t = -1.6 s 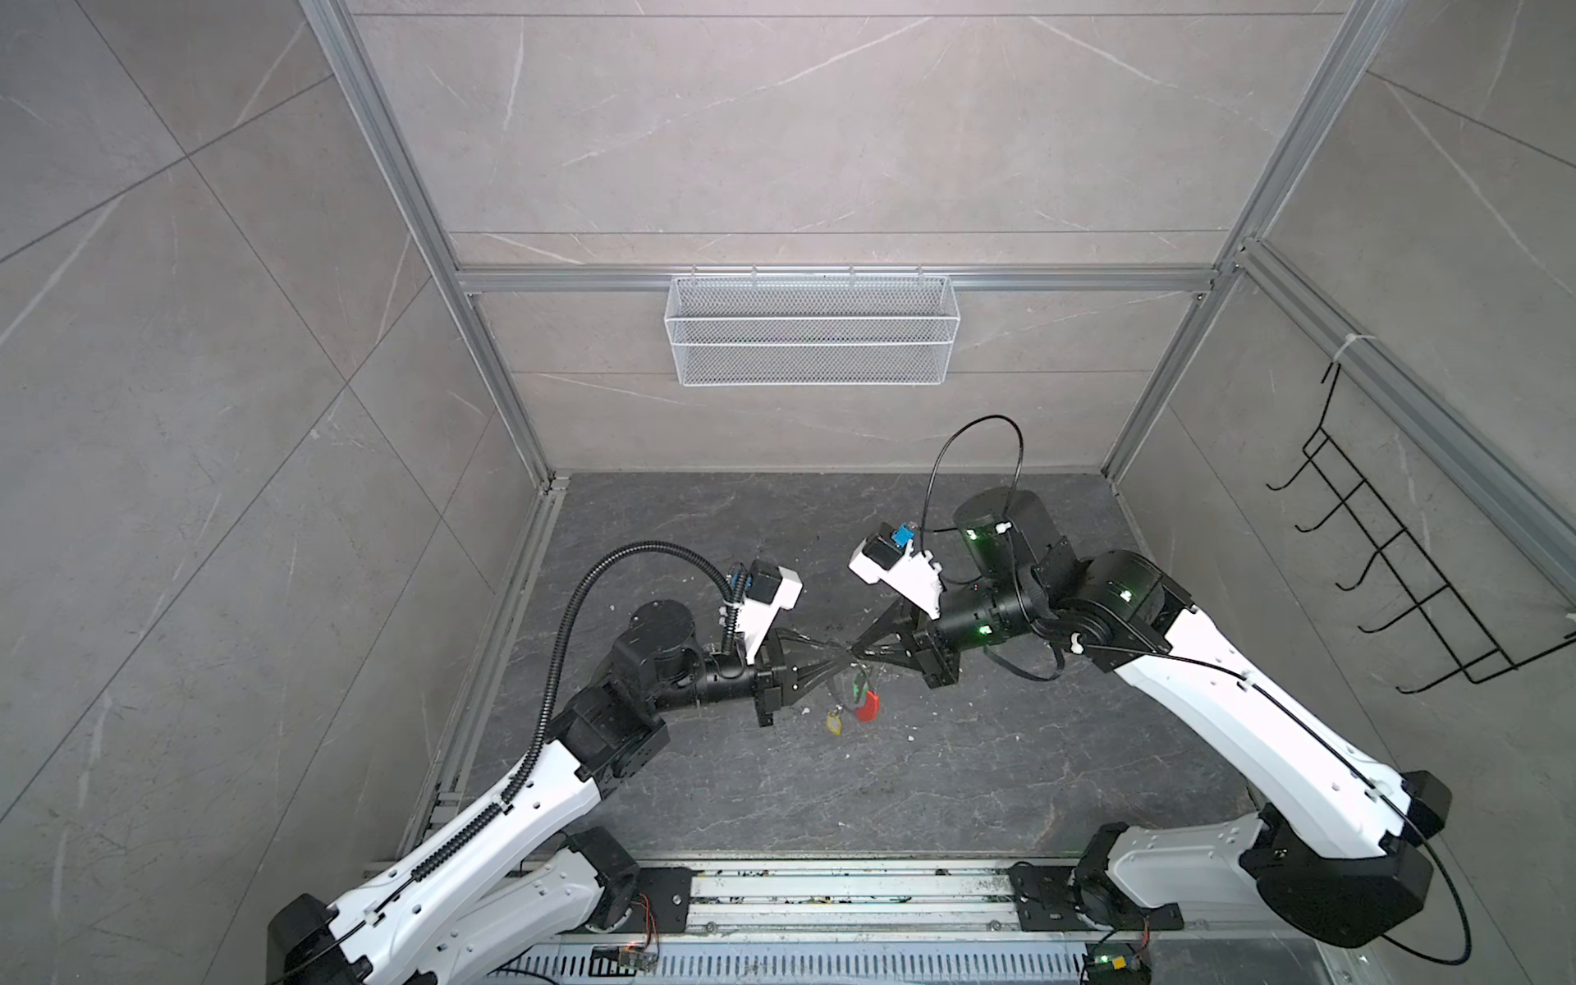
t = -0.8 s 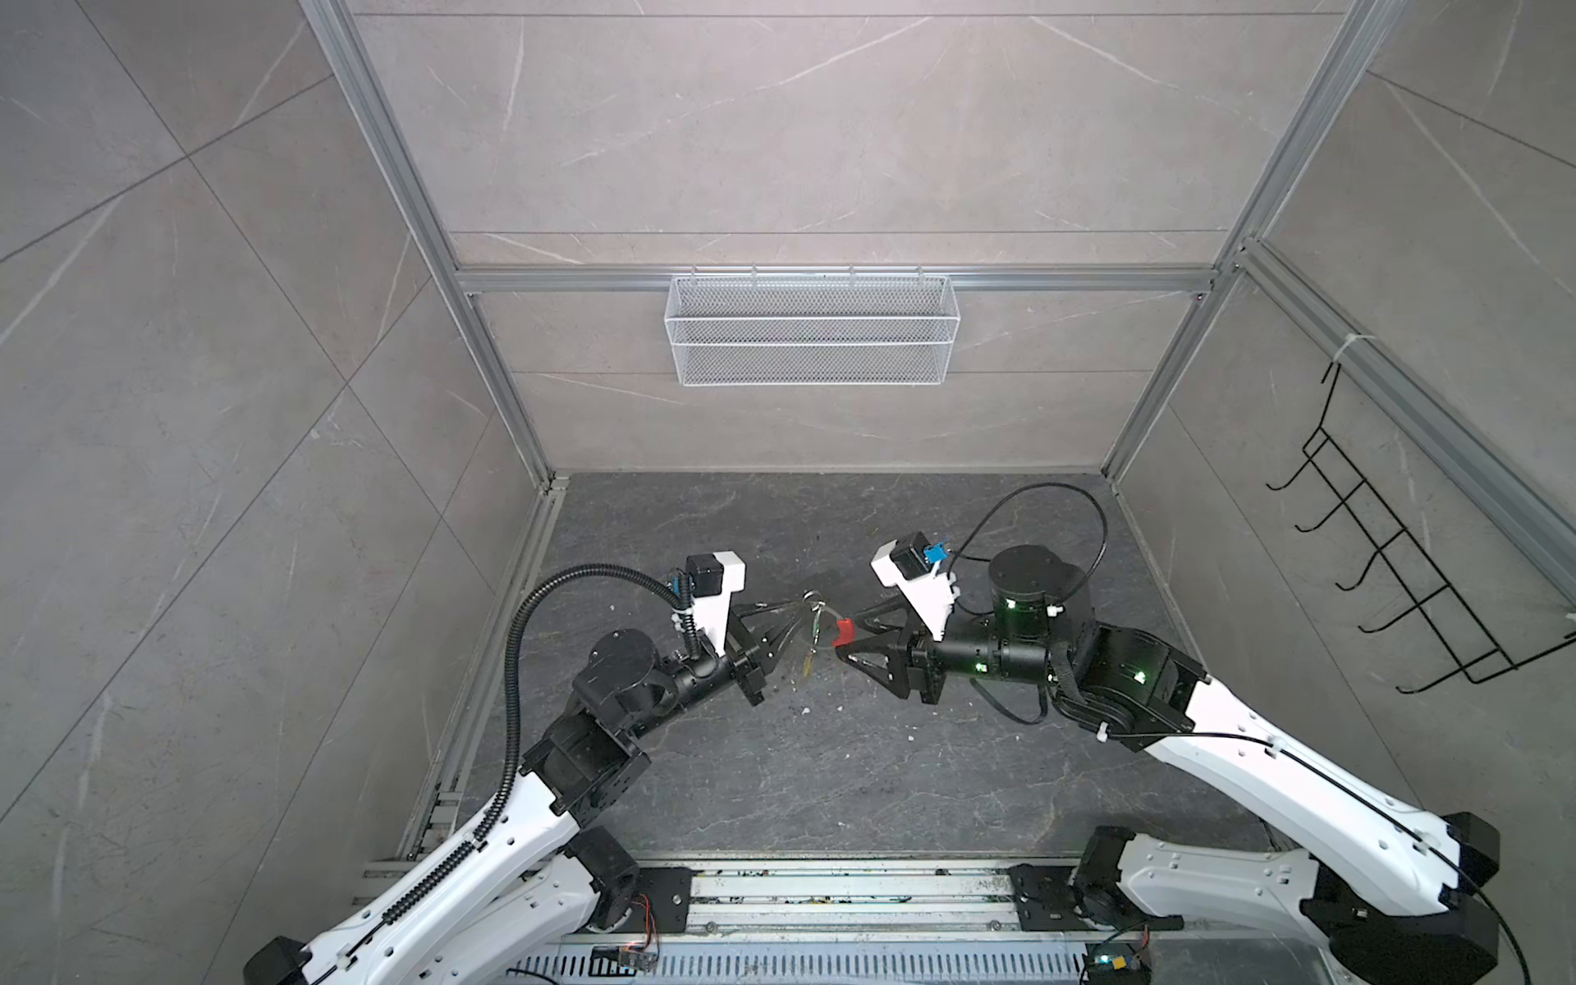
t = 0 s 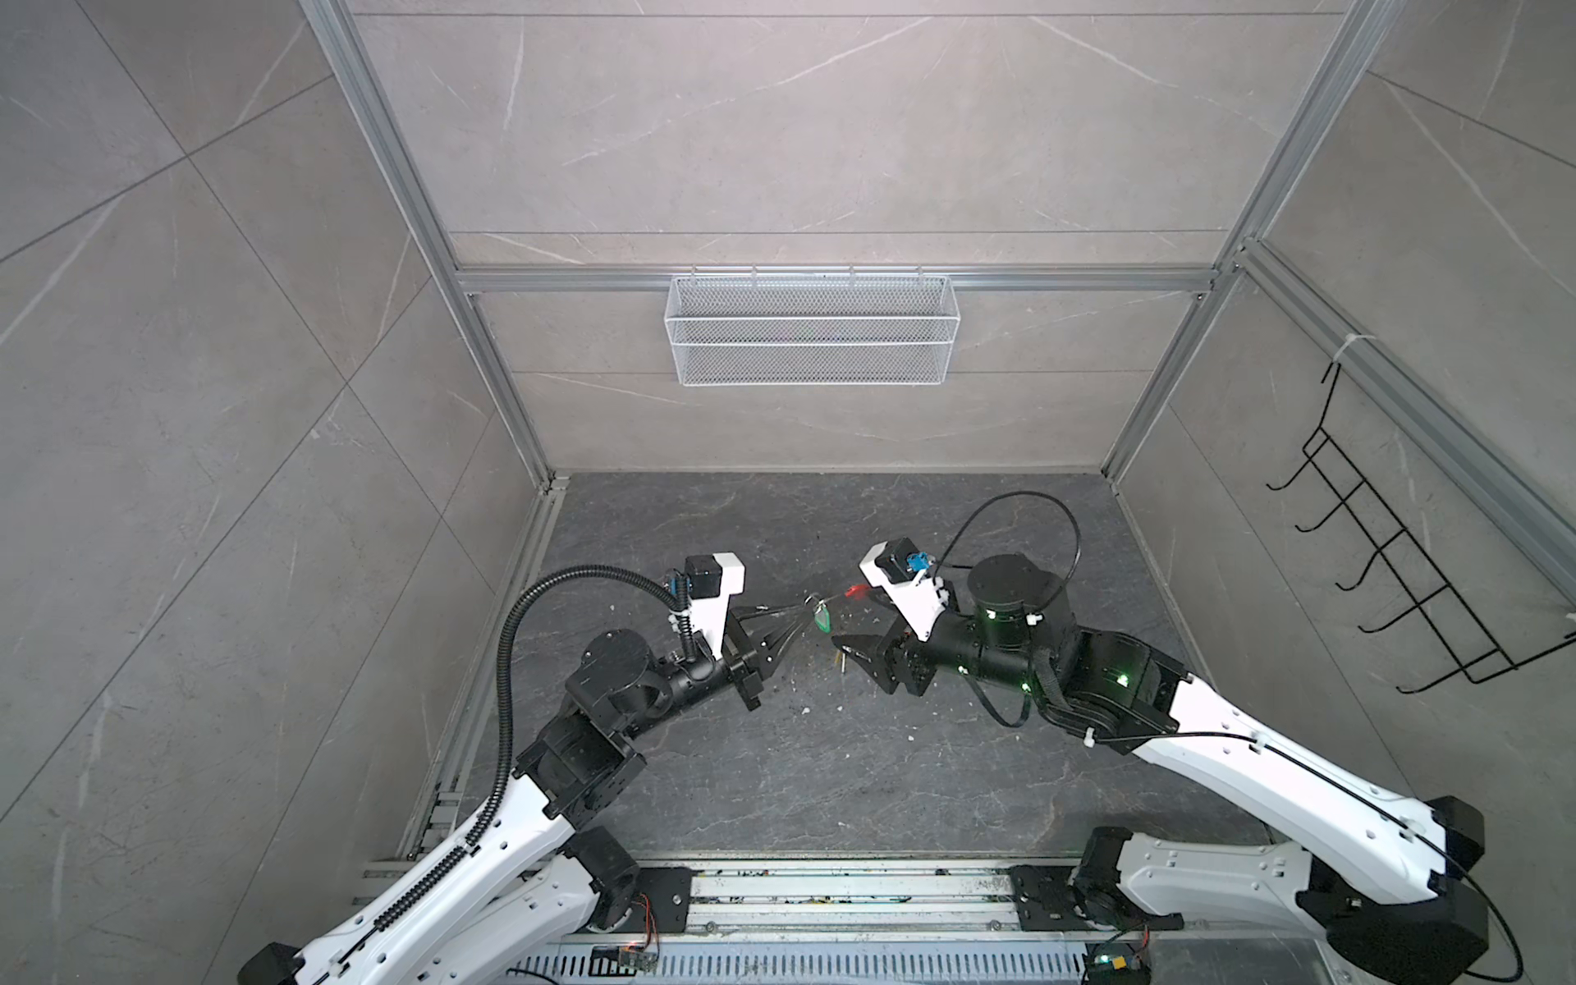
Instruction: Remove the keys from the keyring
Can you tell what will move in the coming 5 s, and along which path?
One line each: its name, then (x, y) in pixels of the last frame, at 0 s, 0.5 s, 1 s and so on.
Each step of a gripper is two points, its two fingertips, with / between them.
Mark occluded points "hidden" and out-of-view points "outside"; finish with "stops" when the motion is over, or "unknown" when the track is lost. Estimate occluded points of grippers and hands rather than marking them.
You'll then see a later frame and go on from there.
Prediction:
large metal keyring with red grip: (840, 601) (835, 642) (832, 645) (834, 637) (831, 649) (827, 667) (829, 688) (831, 706) stops
green-capped key: (823, 623) (821, 636) (823, 633) (827, 629) (826, 638) (824, 650) (828, 662) stops
yellow-capped key: (842, 657) (834, 666) (823, 692) (823, 696) (827, 703) (832, 710) (829, 735) (822, 752) (828, 731) (831, 751) (825, 744)
robot's left gripper: (811, 612)/(812, 612) (814, 618)/(815, 618) (815, 616)/(815, 617) (814, 605)/(815, 606) (816, 602)/(816, 603) (818, 622)/(818, 623) (822, 642)/(822, 643) (827, 663)/(827, 664) stops
robot's right gripper: (835, 639)/(866, 595) (837, 657)/(866, 605) (836, 646)/(843, 634) (841, 636)/(842, 634) (839, 639)/(840, 637) (822, 699)/(841, 654) (853, 670)/(873, 628) (835, 688)/(846, 646) (831, 690)/(840, 657) (834, 674)/(834, 673) (840, 673)/(840, 672)

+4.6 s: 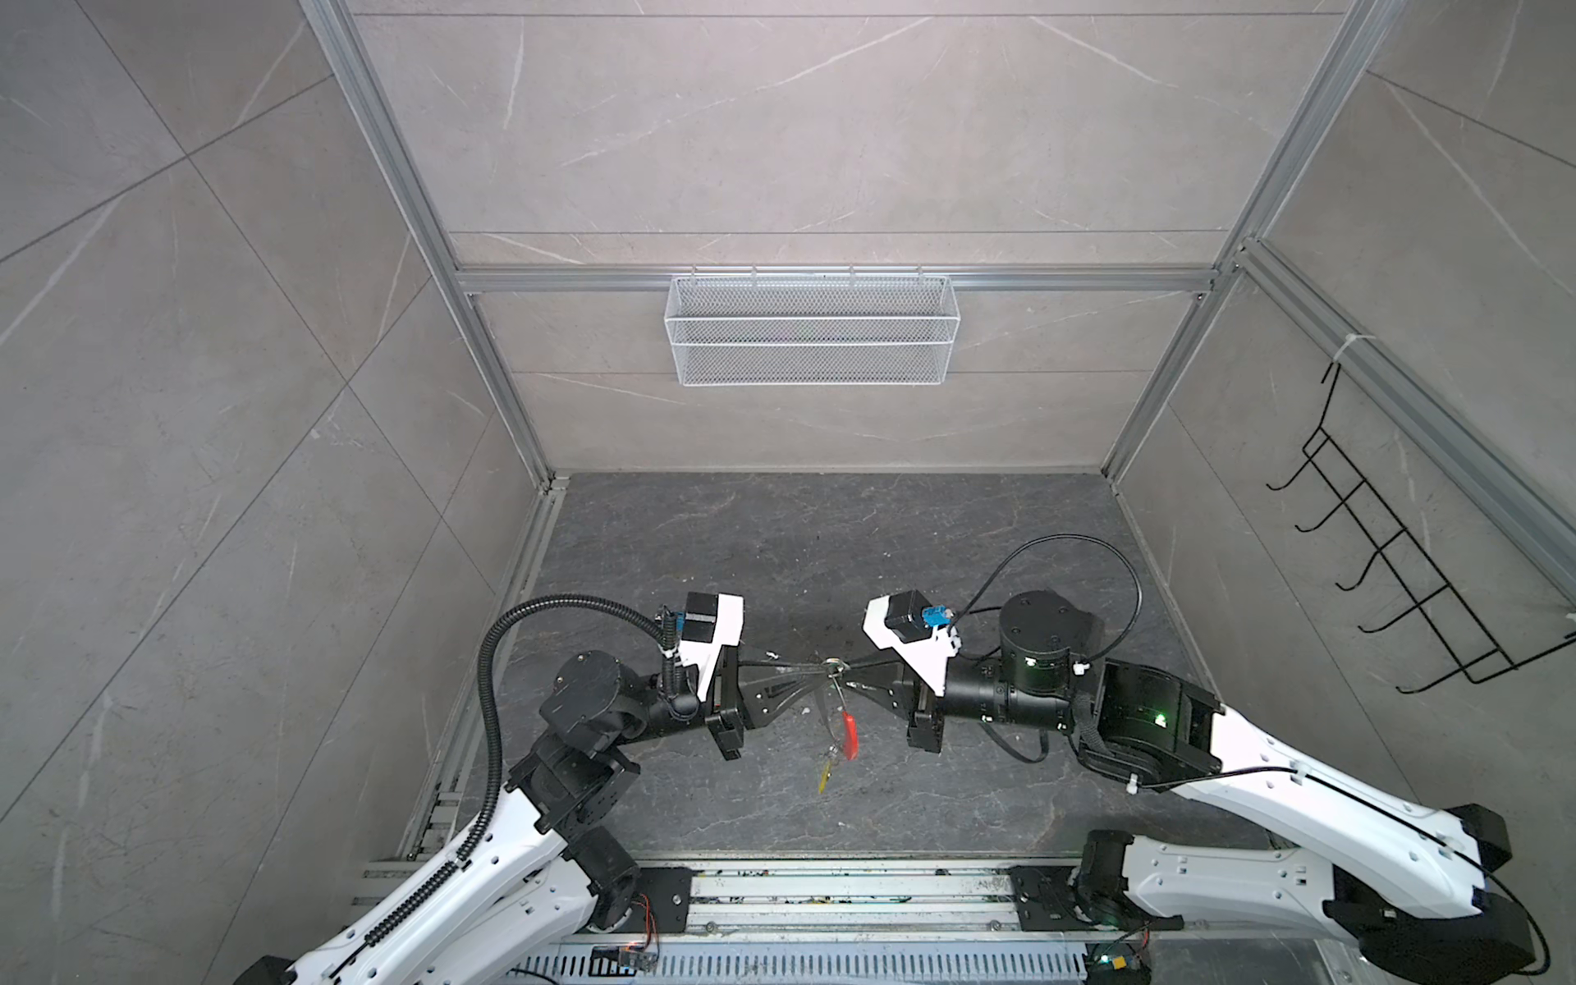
green-capped key: (837, 672) (835, 670) (844, 668) (838, 672) (833, 677) (830, 681) (832, 687) (830, 692) (828, 695) (841, 702) (859, 708)
yellow-capped key: (827, 771) (825, 738) (827, 763) (819, 760) (796, 772) (805, 773) (838, 756) (809, 769) (807, 770) (836, 765) (838, 783)
robot's right gripper: (834, 674)/(834, 673) (841, 674)/(841, 673) (849, 669)/(849, 667) (832, 676)/(832, 675) (816, 688)/(816, 687) (816, 698)/(821, 677) (868, 689)/(884, 643) (843, 679)/(844, 651) (827, 682)/(827, 667) (825, 667)/(825, 666) (852, 676)/(852, 676)

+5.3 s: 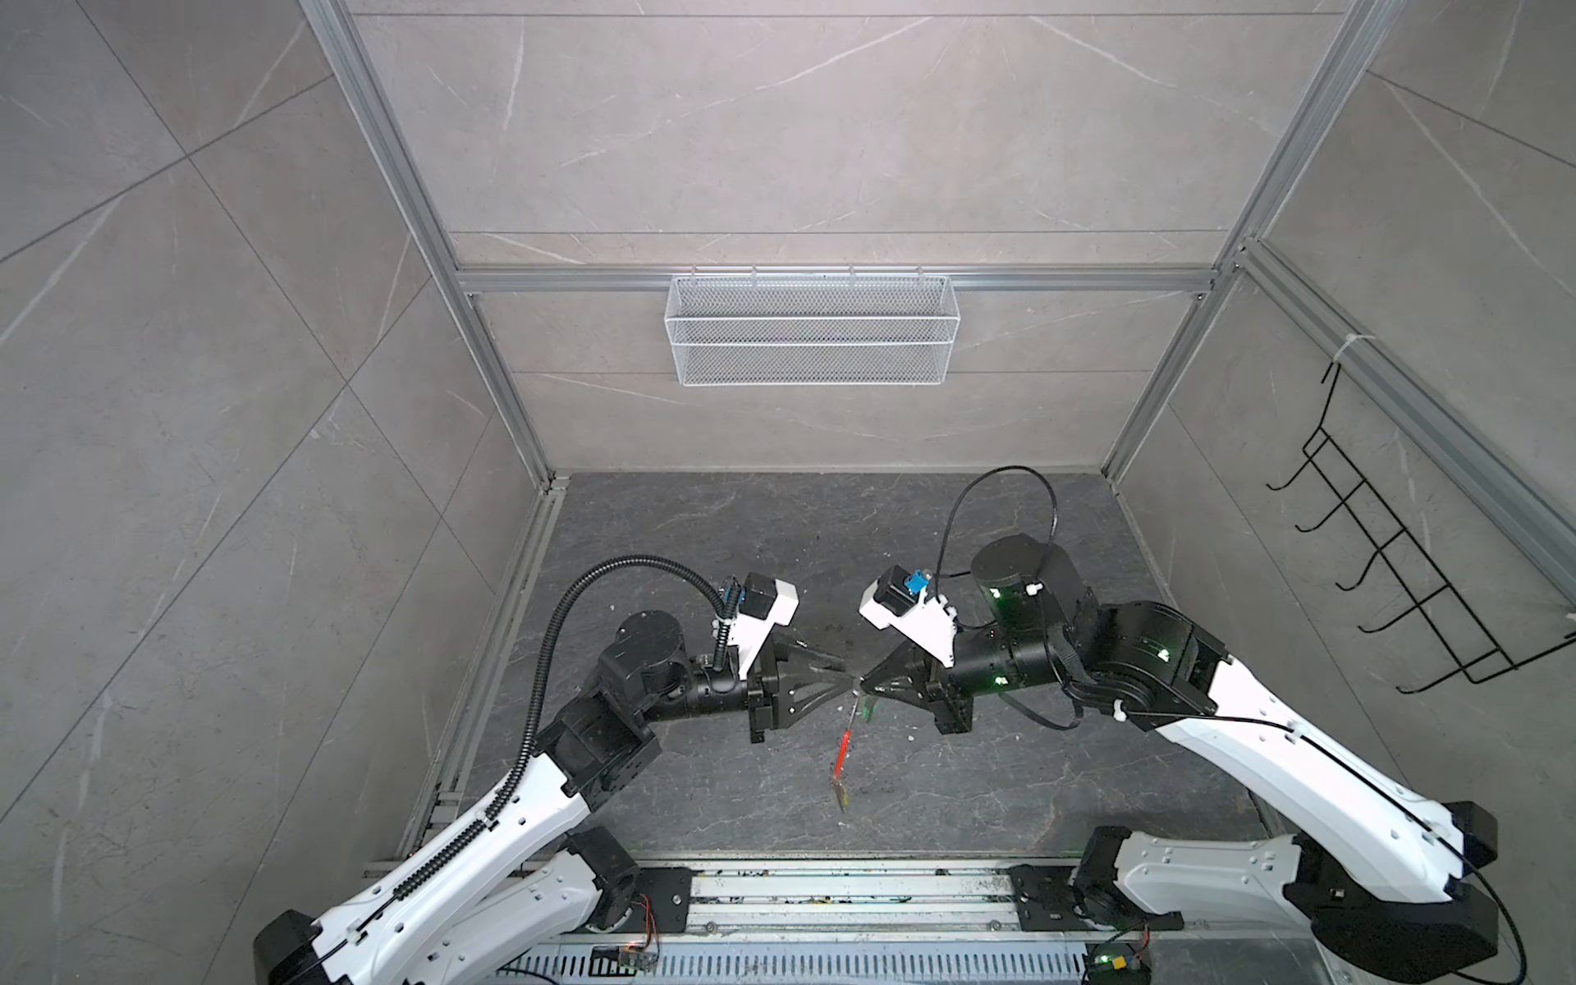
large metal keyring with red grip: (845, 734) (847, 729) (849, 725) (830, 708) (835, 700) (824, 699) (822, 689) (818, 699) stops
green-capped key: (869, 712) (861, 712) (862, 707) (837, 684) (836, 676) (831, 670) (827, 664) (824, 671) stops
yellow-capped key: (840, 793) (840, 771) (850, 753) (817, 746) (839, 741) (817, 746) (813, 731) (800, 755) (801, 759) (829, 714) (820, 707)
robot's left gripper: (846, 667)/(850, 683) (852, 678)/(855, 691) (853, 682)/(853, 683) (828, 656)/(828, 657) (827, 650)/(827, 651) (823, 640)/(823, 641) (821, 635)/(821, 636) (814, 644)/(814, 644) stops
robot's right gripper: (864, 686)/(864, 685) (865, 689)/(865, 689) (863, 684)/(863, 684) (864, 681)/(873, 643) (839, 680)/(847, 640) (822, 684)/(826, 659) (812, 684)/(815, 670) (815, 699)/(824, 662) (831, 655)/(840, 615) (819, 655)/(820, 640) (817, 648)/(817, 647)

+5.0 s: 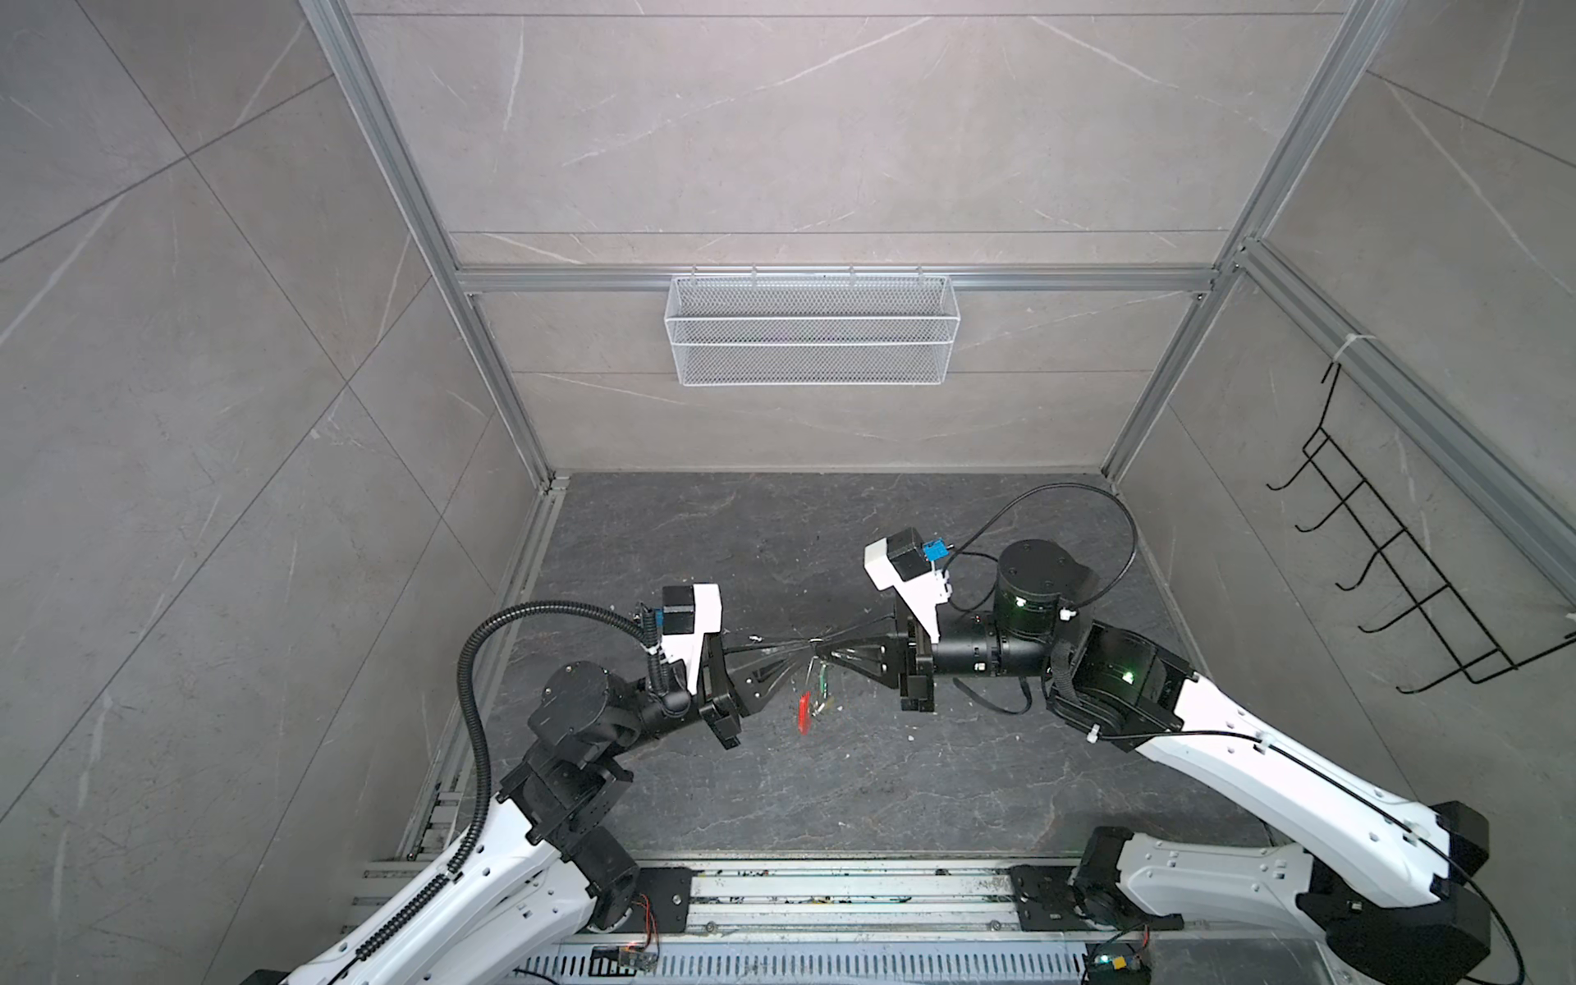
large metal keyring with red grip: (808, 694) (850, 704) (840, 734) (850, 714) (835, 702) stops
green-capped key: (823, 682) (862, 689) (864, 702) (855, 697) (835, 685) (832, 678) (826, 671) (824, 671) (823, 676) stops
yellow-capped key: (820, 707) (847, 729) (827, 800) (845, 741) (837, 731) (814, 741) (830, 732) (844, 757) (843, 740) (842, 743) (841, 758)
robot's left gripper: (810, 645)/(811, 647) (827, 650)/(834, 671) (839, 668)/(844, 683) (843, 679)/(844, 680) (826, 667)/(826, 668) (825, 657)/(825, 658) (821, 651)/(822, 652) (817, 644)/(818, 645) stops
robot's right gripper: (817, 648)/(817, 647) (857, 659)/(857, 659) (854, 676)/(854, 676) (847, 672)/(847, 672) (855, 670)/(862, 637) (847, 674)/(850, 638) (817, 684)/(818, 674) (799, 689)/(800, 677) (828, 705)/(834, 667) (815, 660)/(820, 629) (811, 654)/(811, 651)

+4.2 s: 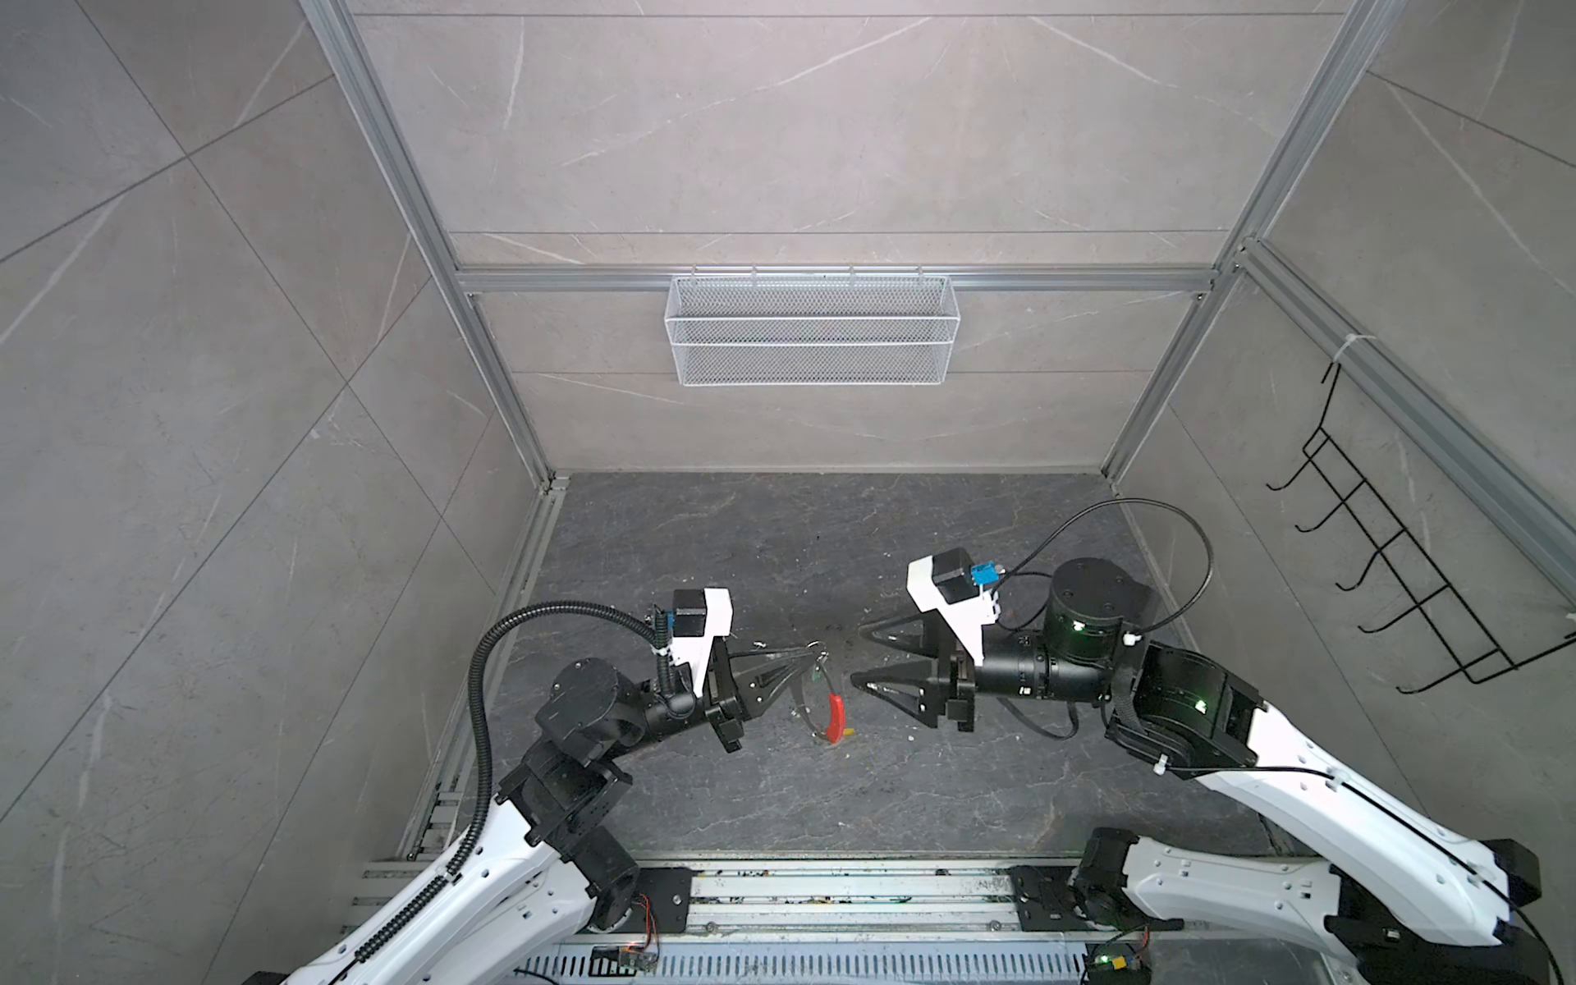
large metal keyring with red grip: (820, 699) (822, 700) (824, 701) (824, 710) (830, 718) (838, 715) (828, 710) (816, 709) (794, 717) (784, 707) (839, 695)
green-capped key: (823, 677) (828, 681) (833, 685) (842, 694) (851, 700) (847, 693) (835, 684) (822, 677) stops
yellow-capped key: (842, 734) (841, 749) (840, 765) (819, 760) (810, 749) (828, 749) (829, 749) (823, 754) (781, 774) (762, 765) (862, 744)
robot's left gripper: (813, 653)/(813, 654) (809, 653)/(809, 654) (806, 643)/(811, 658) (830, 650)/(838, 671) (839, 671)/(842, 680) (839, 669)/(839, 670) (821, 660)/(821, 661) (820, 656)/(821, 657) (808, 646)/(808, 647) stops
robot's right gripper: (849, 677)/(856, 634) (811, 659)/(813, 642) (815, 651)/(815, 650) (852, 670)/(852, 670) (849, 676)/(849, 676) (845, 675)/(847, 663) (849, 676)/(855, 642) (823, 690)/(826, 661) (805, 688)/(808, 672) (797, 694)/(801, 676) (843, 667)/(851, 631)

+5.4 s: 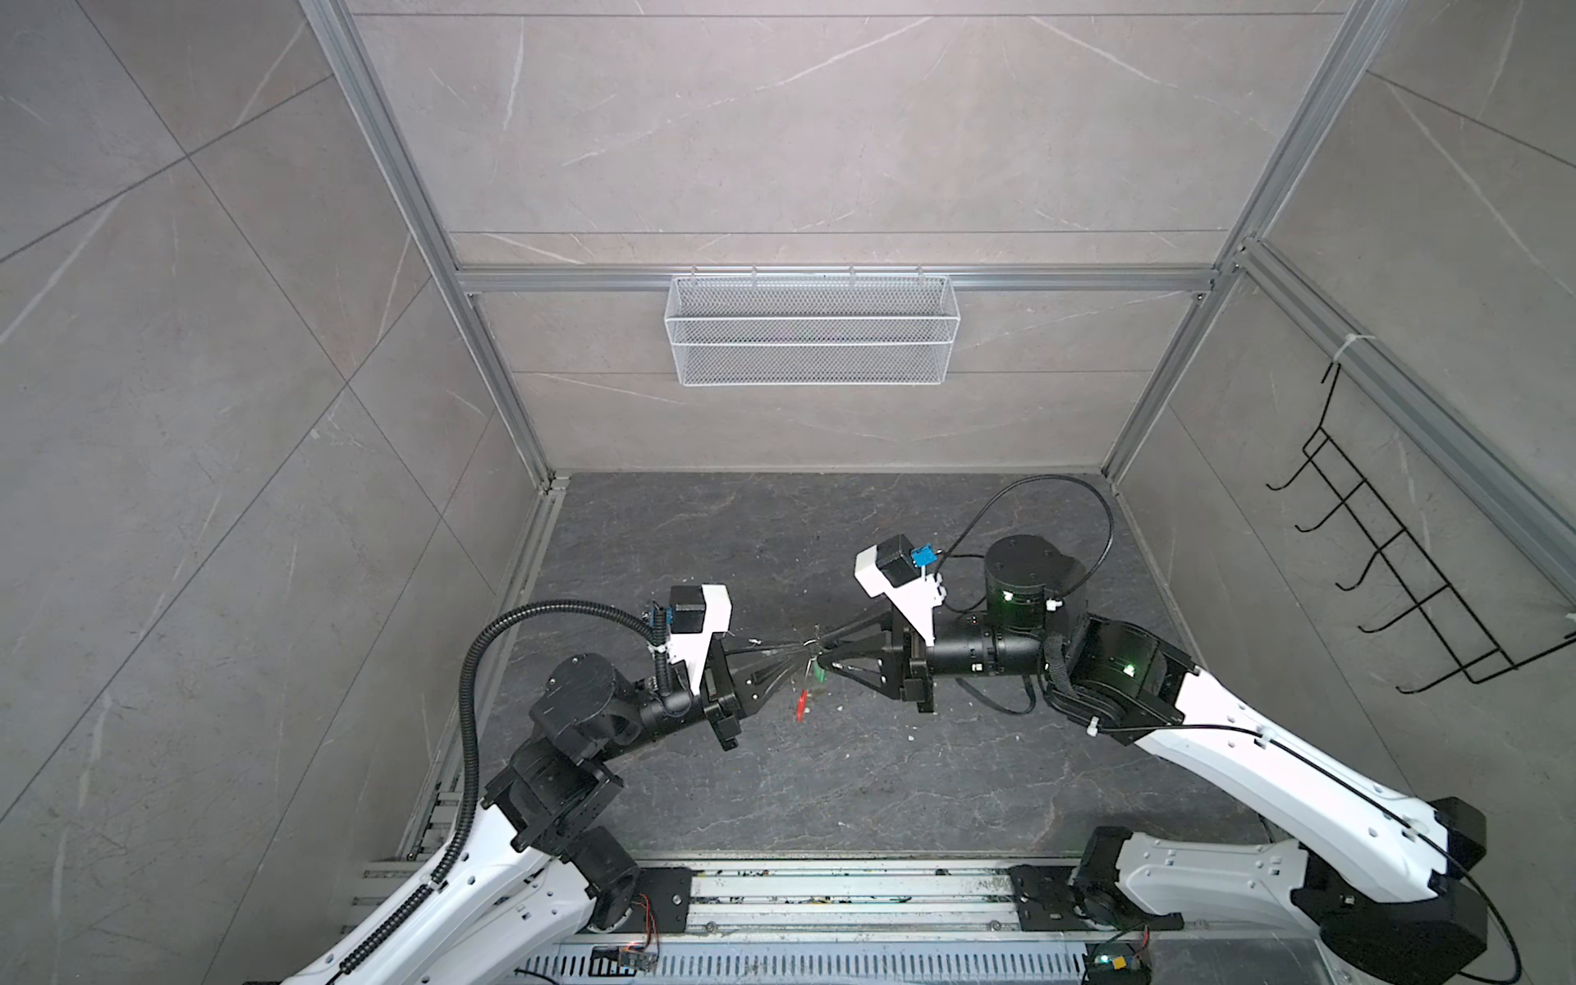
large metal keyring with red grip: (805, 687) (814, 698) (819, 718) (837, 718) (834, 728) (828, 726) (816, 718) stops
green-capped key: (820, 677) (820, 677) (832, 689) (843, 701) (841, 702) (830, 691) (820, 682) stops
yellow-capped key: (805, 707) (784, 745) (792, 777) (834, 749) (835, 789) (832, 801) (808, 792) (795, 803) (831, 831) (827, 814) (822, 798)
robot's left gripper: (808, 649)/(808, 650) (807, 648)/(807, 648) (812, 649)/(820, 668) (831, 671)/(835, 680) (834, 676)/(834, 677) (816, 669)/(816, 670) (816, 658)/(816, 659) stops
robot's right gripper: (819, 661)/(821, 644) (813, 653)/(813, 652) (838, 661)/(838, 660) (842, 680)/(842, 679) (840, 675)/(840, 675) (850, 679)/(855, 643) (831, 690)/(832, 647) (819, 675)/(820, 670) (798, 689)/(798, 688) (793, 703)/(797, 680) (850, 670)/(860, 628)

